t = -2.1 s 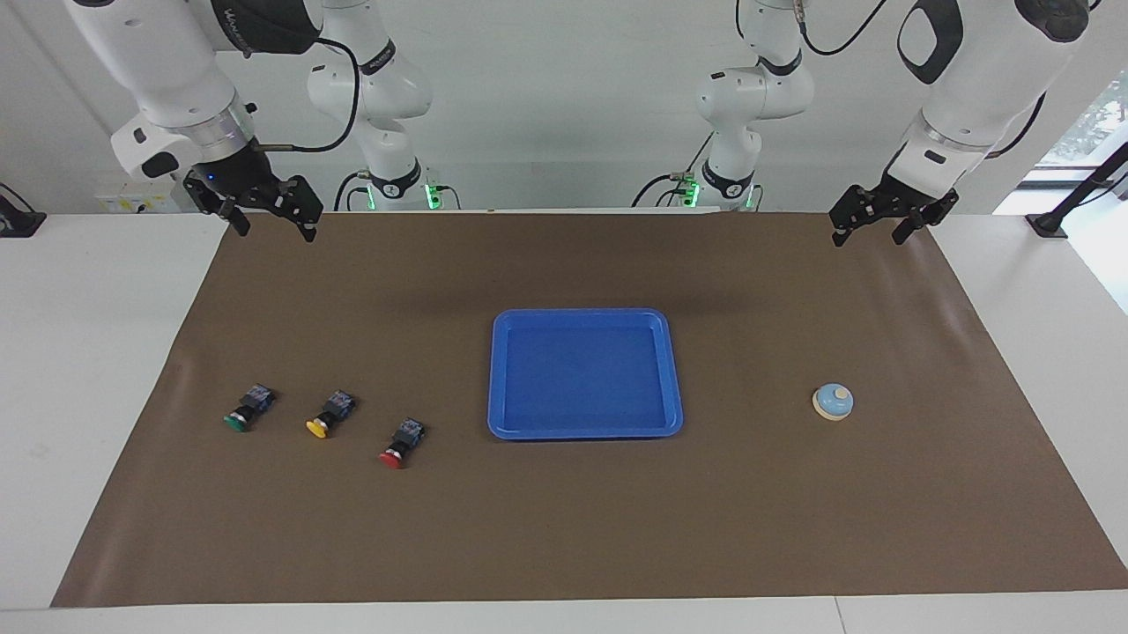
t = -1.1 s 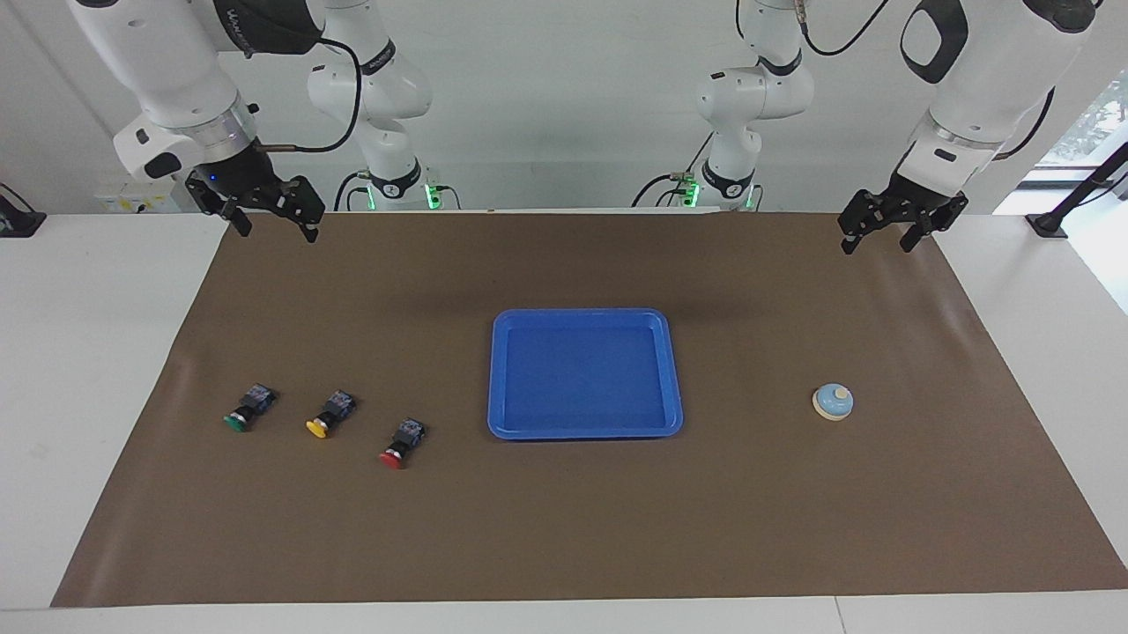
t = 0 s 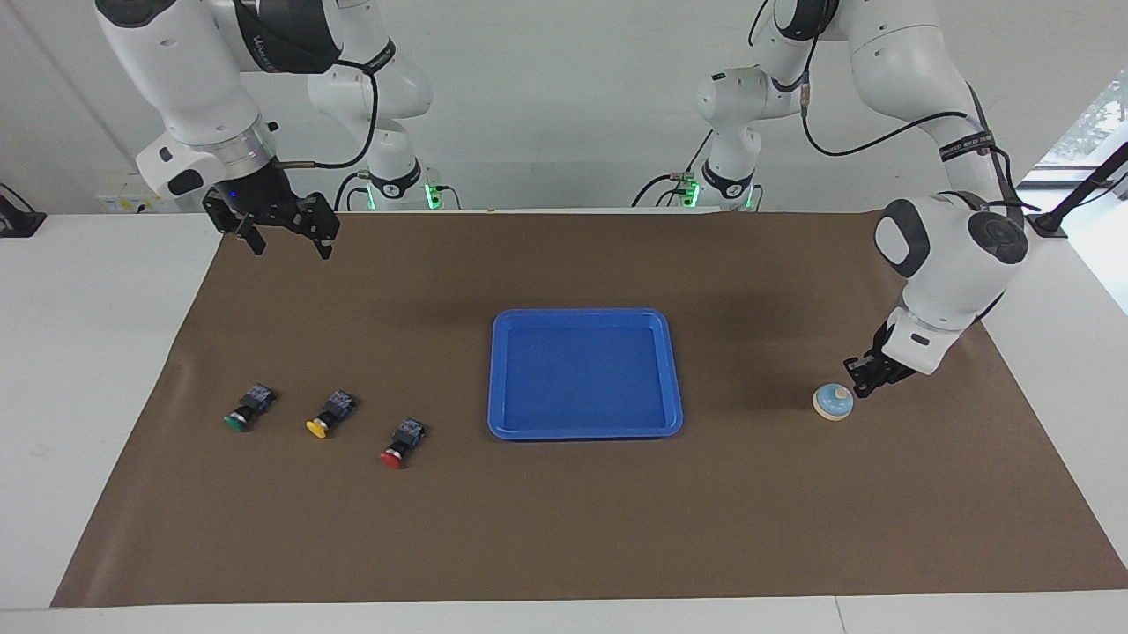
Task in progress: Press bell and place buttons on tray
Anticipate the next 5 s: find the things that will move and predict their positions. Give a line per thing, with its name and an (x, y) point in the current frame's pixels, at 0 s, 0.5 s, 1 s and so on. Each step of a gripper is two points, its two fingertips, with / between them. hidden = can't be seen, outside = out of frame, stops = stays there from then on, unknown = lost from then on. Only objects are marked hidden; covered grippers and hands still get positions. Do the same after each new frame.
robot's left gripper: (866, 392)/(866, 392) (852, 392)/(853, 392) (850, 396)/(851, 396) (872, 356)/(885, 355) (873, 264)/(927, 258) (869, 248)/(924, 243) (866, 246)/(920, 241) (852, 240)/(907, 236) stops
robot's right gripper: (262, 249)/(324, 253) (261, 248)/(323, 252) (261, 248)/(323, 252) (260, 249)/(322, 253) (304, 301)/(363, 308) (355, 374)/(409, 382) (372, 410)/(422, 421) (377, 430)/(426, 443) (377, 436)/(424, 449) (385, 437)/(424, 448) (398, 438)/(419, 445)

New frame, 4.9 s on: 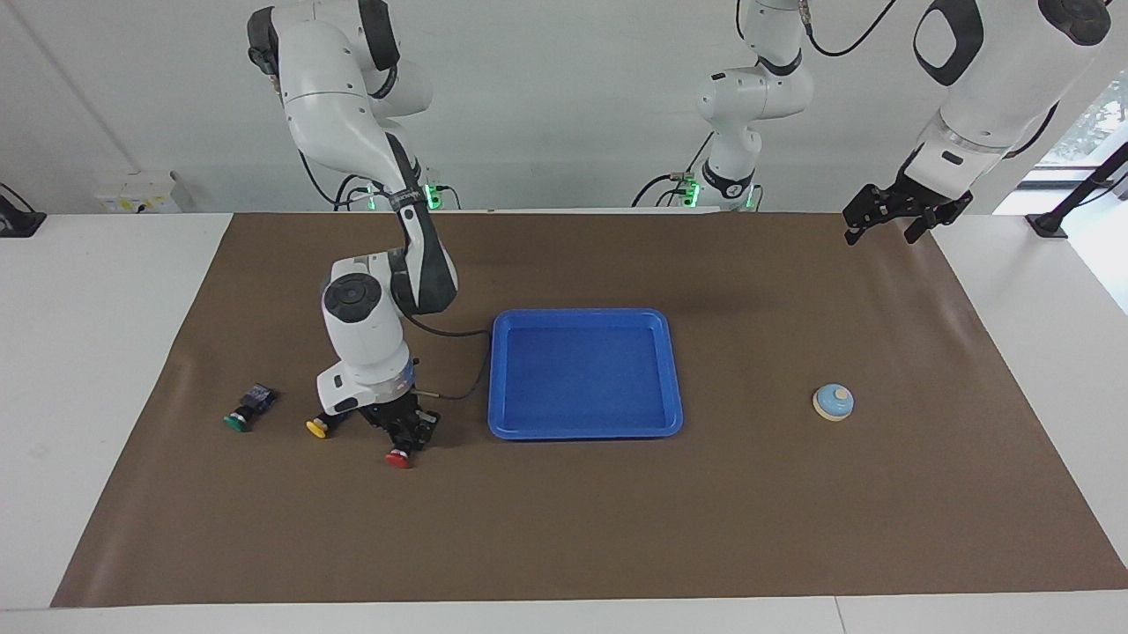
red push button: (404, 442) (472, 389) (534, 366) stops
robot's right gripper: (397, 440)/(418, 446) (455, 392)/(478, 397) (529, 361)/(551, 364) (531, 363)/(552, 365) (526, 360)/(555, 366) (453, 355)/(500, 373) (314, 362)/(362, 381) (301, 375)/(343, 394) (308, 394)/(348, 412) (314, 404)/(352, 420) (326, 412)/(344, 420)

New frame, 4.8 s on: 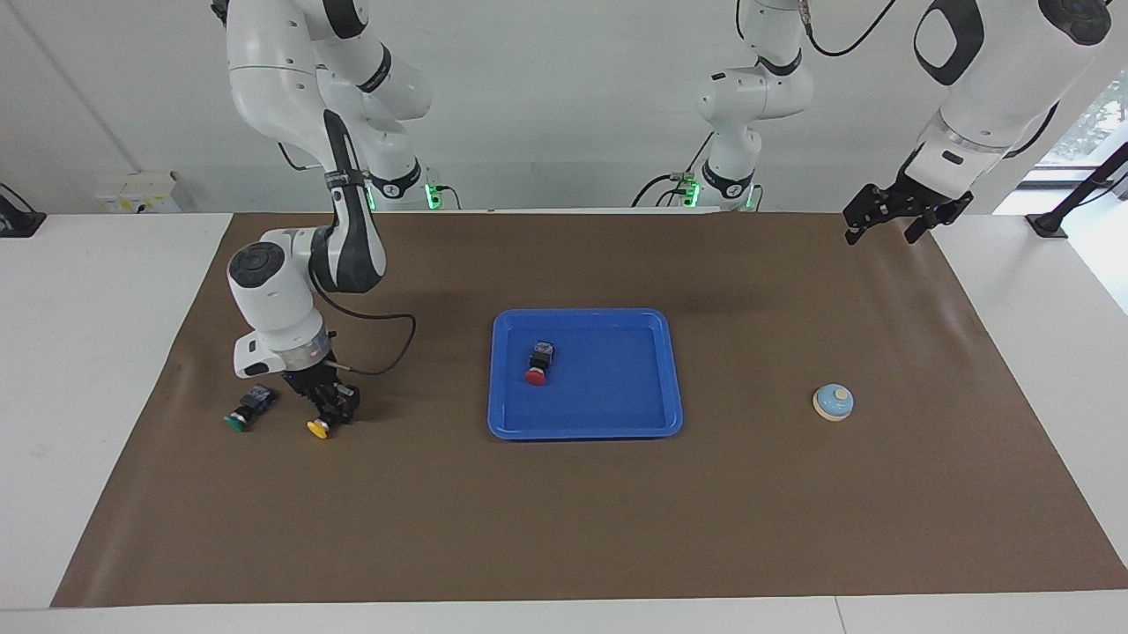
yellow push button: (330, 414) (360, 402) (435, 377) (544, 352) (587, 359) stops
robot's right gripper: (323, 410)/(347, 420) (328, 408)/(348, 416) (426, 370)/(450, 377) (542, 343)/(565, 347) (579, 356)/(601, 359) (581, 360)/(603, 363) (568, 355)/(614, 363) (466, 348)/(516, 366) (304, 362)/(355, 381) (221, 379)/(268, 396) (213, 385)/(257, 401)

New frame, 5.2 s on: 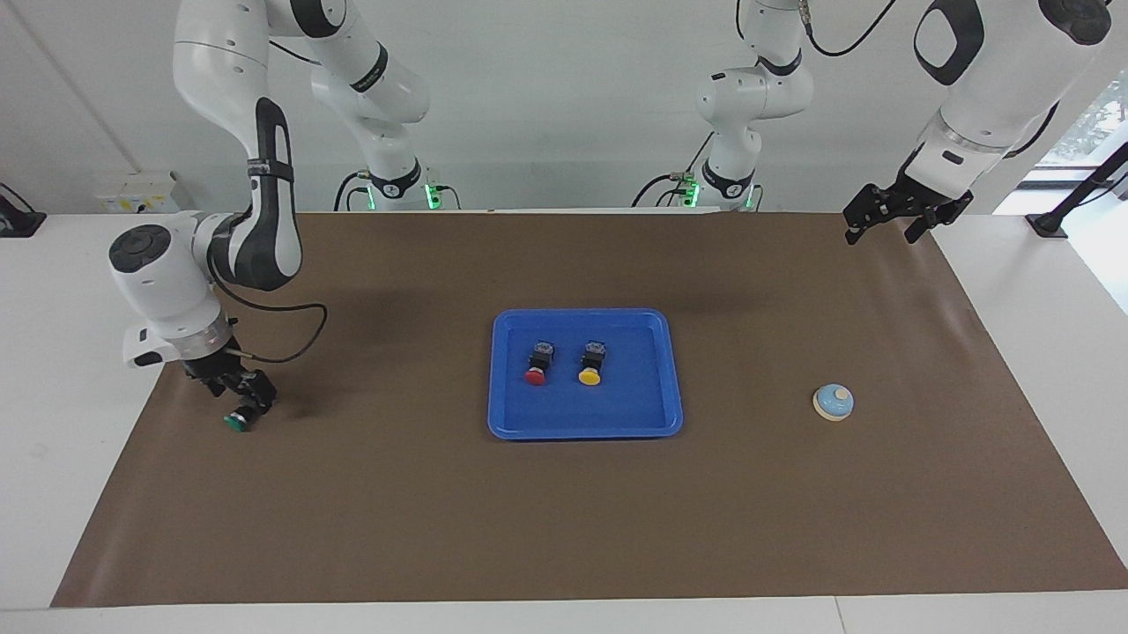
green push button: (248, 409) (248, 409) (247, 409) (292, 398) (379, 377) (533, 343) (620, 350) (632, 361) stops
robot's right gripper: (219, 394)/(262, 409) (227, 396)/(268, 412) (245, 402)/(264, 409) (261, 397)/(281, 403) (379, 368)/(401, 374) (530, 333)/(553, 335) (610, 346)/(632, 347) (620, 359)/(640, 359) (621, 352)/(656, 353) (581, 344)/(633, 350) (457, 331)/(515, 344)

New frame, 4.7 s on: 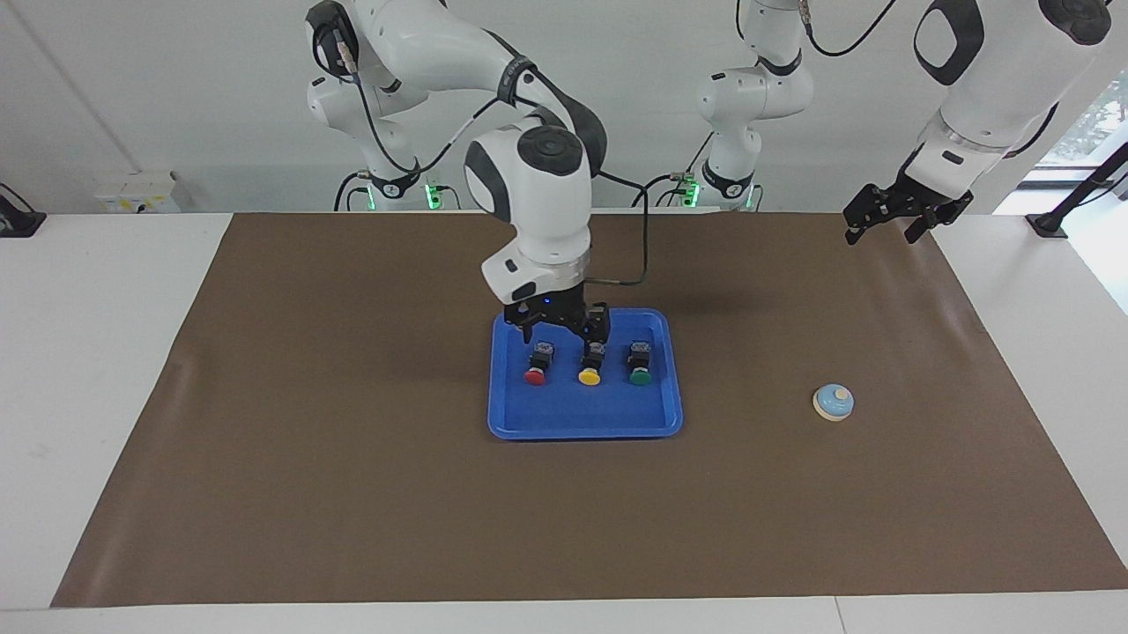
robot's left gripper: (855, 237)/(911, 235) (855, 237)/(911, 235) (855, 237)/(911, 235) (855, 237)/(911, 235) (855, 237)/(911, 235) (855, 237)/(911, 235) (855, 237)/(911, 235) (855, 237)/(911, 235) (855, 237)/(911, 235) (856, 239)/(911, 235) (865, 286)/(897, 282)
robot's right gripper: (533, 340)/(587, 352) (392, 325)/(453, 335) (258, 264)/(326, 267) (253, 194)/(319, 196) (248, 204)/(312, 207) (247, 204)/(311, 207) (245, 203)/(309, 206) (253, 221)/(315, 224) stops

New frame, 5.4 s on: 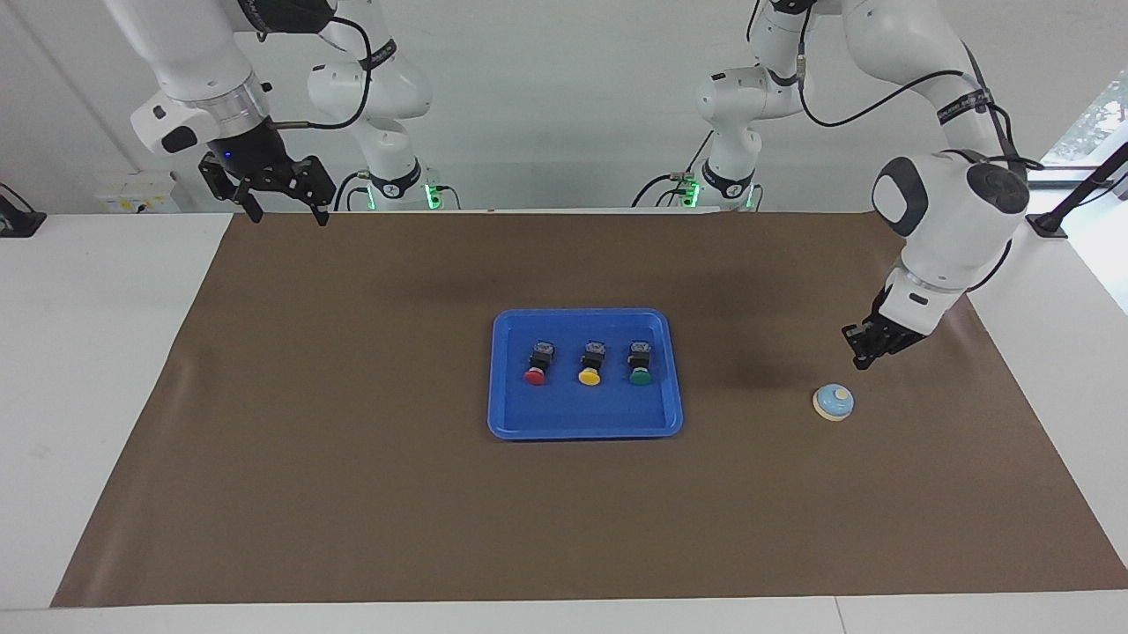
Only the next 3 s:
robot's left gripper: (865, 363)/(866, 363) (856, 386)/(857, 386) (856, 399)/(857, 399) (870, 379)/(873, 379) (880, 289)/(928, 283) (861, 249)/(918, 244) (858, 241)/(916, 237)

